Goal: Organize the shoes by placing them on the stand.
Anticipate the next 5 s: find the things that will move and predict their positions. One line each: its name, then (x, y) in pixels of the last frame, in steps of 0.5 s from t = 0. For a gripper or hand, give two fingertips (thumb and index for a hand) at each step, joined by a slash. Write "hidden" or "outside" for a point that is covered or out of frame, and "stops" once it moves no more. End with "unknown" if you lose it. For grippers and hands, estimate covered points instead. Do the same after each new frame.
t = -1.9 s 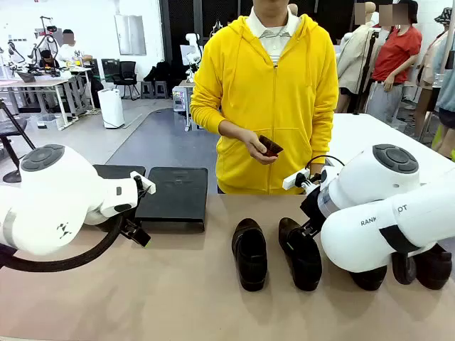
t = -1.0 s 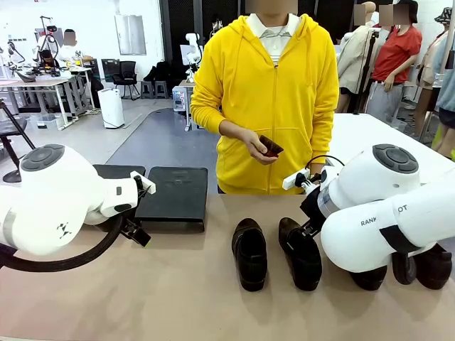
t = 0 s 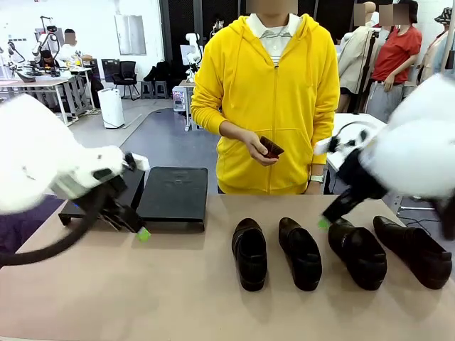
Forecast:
black leather shoe: (358, 252) (358, 252) (358, 252) (358, 252) (358, 252) (358, 252) (348, 228) (308, 184) (276, 161) (270, 158) (270, 157)
brown shoe brush: (270, 148) (270, 148) (271, 149) (269, 151) (265, 153) (262, 155) (260, 155) (252, 155) (244, 157) (239, 154) (246, 133)
hand on the left: (267, 153)/(277, 160) (267, 153)/(277, 161) (267, 153)/(278, 161) (264, 155)/(275, 163) (259, 158)/(270, 166) (255, 159)/(266, 168) (253, 159)/(264, 168) (245, 160)/(256, 169) (237, 163)/(247, 171) (231, 158)/(242, 167) (249, 135)/(250, 143)
hand on the right: (304, 196)/(309, 203) (306, 195)/(311, 202) (309, 190)/(312, 198) (320, 177)/(322, 188) (360, 205)/(367, 220) (373, 243)/(387, 267) (363, 224)/(376, 245) (319, 175)/(330, 197) (283, 151)/(295, 175) (277, 147)/(288, 171) (277, 147)/(288, 170)
robot's left gripper: (146, 239)/(124, 228) (41, 226)/(25, 208) outside outside stops
robot's right gripper: (339, 213)/(317, 227) outside outside outside outside outside outside outside outside (409, 206)/(377, 199) (310, 246)/(272, 246)

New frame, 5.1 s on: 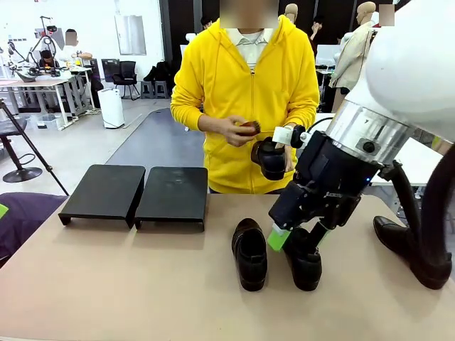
black leather shoe: (270, 157) (274, 156) (275, 157) (276, 158) (273, 157) (271, 157) (271, 156) (273, 155) (320, 188) (348, 235) (363, 257)
brown shoe brush: (247, 129) (259, 136) (261, 136) (262, 136) (259, 136) (257, 135) (240, 133) (239, 134) (240, 137) (247, 142) (251, 145)
hand on the left: (254, 129)/(252, 138) (255, 137)/(273, 128) (257, 136)/(276, 129) (258, 136)/(277, 129) (256, 136)/(274, 129) (253, 136)/(271, 127) (235, 131)/(246, 139) (235, 133)/(245, 141) (235, 136)/(244, 144) (241, 141)/(253, 152) (245, 143)/(258, 155)
hand on the right: (277, 147)/(288, 170) (284, 147)/(294, 171) (285, 148)/(293, 173) (286, 148)/(294, 173) (283, 148)/(291, 173) (280, 148)/(289, 172) (280, 146)/(289, 169) (282, 145)/(291, 169) (329, 178)/(341, 200) (364, 233)/(378, 257) (383, 257)/(395, 276)
robot's right gripper: (311, 245)/(273, 246) (320, 235)/(284, 234) (401, 225)/(373, 218) outside/(435, 242) (341, 221)/(311, 217) (350, 211)/(320, 207) (439, 224)/(402, 215) (385, 217)/(351, 211) (328, 215)/(297, 209) outside outside

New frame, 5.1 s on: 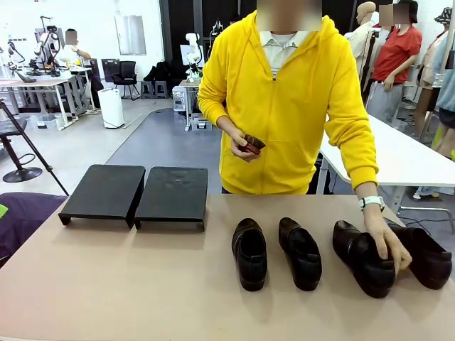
brown shoe brush: (252, 145) (253, 141) (251, 136) (247, 133) (244, 131) (239, 131) (240, 133) (242, 135) (246, 135) (255, 134) (260, 133)
hand on the left: (246, 143)/(259, 156) (249, 141)/(261, 150) (248, 135)/(259, 144) (245, 132)/(255, 139) (241, 131)/(251, 138) (235, 131)/(245, 138) (237, 133)/(247, 140) (238, 135)/(249, 142) (244, 135)/(254, 143) (253, 133)/(263, 141) (259, 132)/(268, 142)
hand on the right: (385, 258)/(396, 275) (336, 191)/(333, 202) (302, 190)/(304, 199) (291, 193)/(296, 202) outside outside outside outside outside outside outside
robot's right gripper: outside outside (437, 201)/(396, 184) (295, 224)/(258, 220) (284, 224)/(248, 222) (281, 242)/(247, 239) (279, 247)/(246, 244) (276, 251)/(246, 249) (267, 252)/(253, 251) (261, 253)/(260, 253) (263, 241)/(262, 241)

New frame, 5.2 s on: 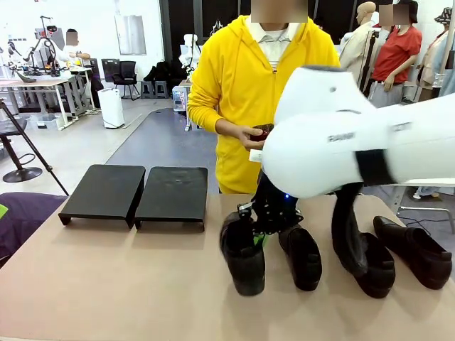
black leather shoe: (243, 253) (194, 283) (183, 283) (171, 283) (173, 288) stops
black leather shoe: (415, 251) (415, 251) (415, 251) (415, 251) (412, 244) (391, 212) (363, 187) hidden hidden hidden (277, 141)
brown shoe brush: (262, 133) hidden hidden (265, 140) (265, 141) (267, 140) (271, 138) hidden hidden hidden (241, 126)
hand on the left: (262, 132)/(269, 142) (256, 135)/(266, 144) (258, 137)/(268, 146) (261, 139)/(271, 148) (260, 140)/(270, 149) (263, 138)/(273, 147) (267, 136)/(277, 145) outside outside outside (237, 126)/(247, 133)
hand on the right: outside outside outside (427, 237)/(445, 245) (427, 233)/(442, 243) (411, 205)/(427, 225) (382, 178)/(396, 198) outside outside outside (285, 129)/(296, 154)
robot's right gripper: (259, 244)/(258, 244) (213, 274)/(212, 274) (183, 280)/(182, 280) (186, 277)/(184, 277) (196, 278)/(176, 277) (206, 275)/(169, 273) (207, 273)/(169, 272) (228, 254)/(191, 252) (220, 264)/(182, 262) (252, 250)/(216, 240) (330, 234)/(303, 210)

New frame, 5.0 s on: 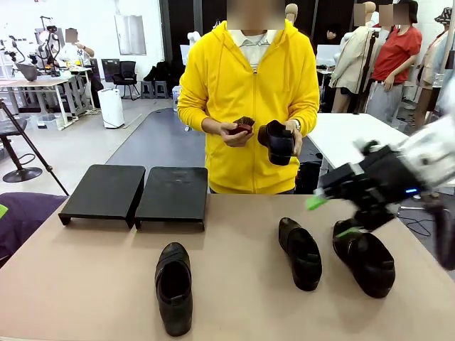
black leather shoe: (277, 141) (278, 142) (282, 145) (286, 147) (287, 147) (286, 143) (291, 141) (292, 141) stops
brown shoe brush: (241, 126) (248, 115) (261, 120) (270, 123) (273, 122) (278, 119) (279, 118) stops
hand on the left: (237, 126)/(247, 133) (245, 110)/(255, 117) (257, 119)/(273, 118) (266, 123)/(286, 118) (269, 122)/(289, 117) (272, 119)/(291, 114) (275, 119)/(294, 114) stops
hand on the right: (285, 129)/(296, 154) (286, 129)/(297, 155) (292, 133)/(302, 158) (297, 136)/(306, 161) (299, 136)/(307, 162) (298, 132)/(304, 158) (303, 131)/(310, 157) (304, 130)/(311, 156) (304, 129)/(312, 155) stops
robot's left gripper: outside outside outside outside outside (60, 230)/(27, 220) (182, 250)/(139, 248) (186, 252)/(144, 250) (211, 278)/(174, 276) (216, 289)/(180, 289) (210, 297)/(183, 296)
robot's right gripper: (330, 234)/(303, 210) (454, 239)/(449, 195) outside stops

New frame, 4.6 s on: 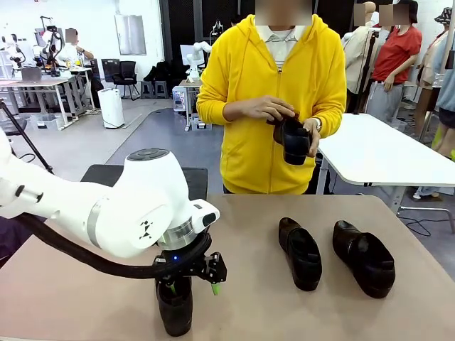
black leather shoe: (173, 288) (173, 288) (173, 288) (160, 263) (77, 206) (60, 197) (61, 195) (53, 180) (66, 178) (76, 173) (80, 173)
robot's left gripper: (216, 291)/(180, 291) (208, 298)/(185, 298) (194, 300)/(191, 300) (170, 282)/(168, 281) (75, 236)/(73, 235) (36, 217)/(34, 216) (48, 222)/(46, 221) (56, 188)/(54, 188) (71, 190)/(70, 190) (77, 187)/(76, 187) (82, 186)/(81, 186)

